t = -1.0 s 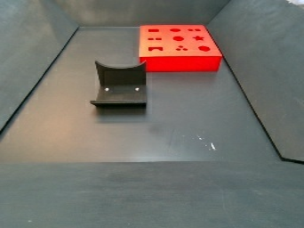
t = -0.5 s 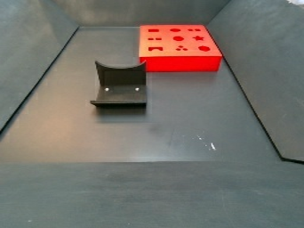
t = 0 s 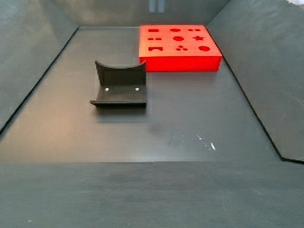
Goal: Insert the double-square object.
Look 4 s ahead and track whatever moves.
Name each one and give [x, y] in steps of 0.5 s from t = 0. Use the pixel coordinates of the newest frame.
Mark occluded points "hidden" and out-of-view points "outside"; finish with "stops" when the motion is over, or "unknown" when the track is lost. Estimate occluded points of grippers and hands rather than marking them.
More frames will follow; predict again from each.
blue-grey double-square peg: [157, 2] [151, 7] [151, 12] [152, 14] [153, 16] [154, 17] [154, 18] [155, 19] [155, 20]

